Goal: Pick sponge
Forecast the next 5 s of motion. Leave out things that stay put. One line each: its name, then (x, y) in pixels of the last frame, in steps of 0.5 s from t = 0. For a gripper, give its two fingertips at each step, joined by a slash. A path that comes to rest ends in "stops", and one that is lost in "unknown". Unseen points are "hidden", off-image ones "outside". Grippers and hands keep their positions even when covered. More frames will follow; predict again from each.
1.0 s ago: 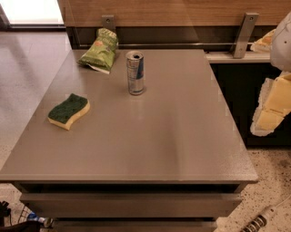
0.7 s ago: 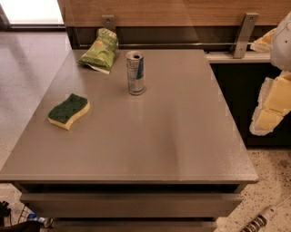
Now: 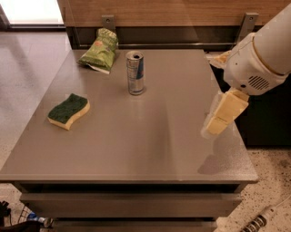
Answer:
green and yellow sponge: (69, 111) (69, 111) (69, 111) (69, 111) (69, 111) (69, 111) (69, 111) (69, 111) (69, 111) (62, 114) (60, 113)
robot gripper: (206, 135)/(210, 62) (171, 135)/(187, 68) (134, 136)/(160, 76) (118, 138)/(144, 78) (103, 140)/(127, 82) (85, 144)/(107, 88) (75, 141)/(97, 88) (66, 138)/(91, 87) (58, 138)/(85, 90) (53, 130)/(72, 98) (53, 128)/(69, 100)

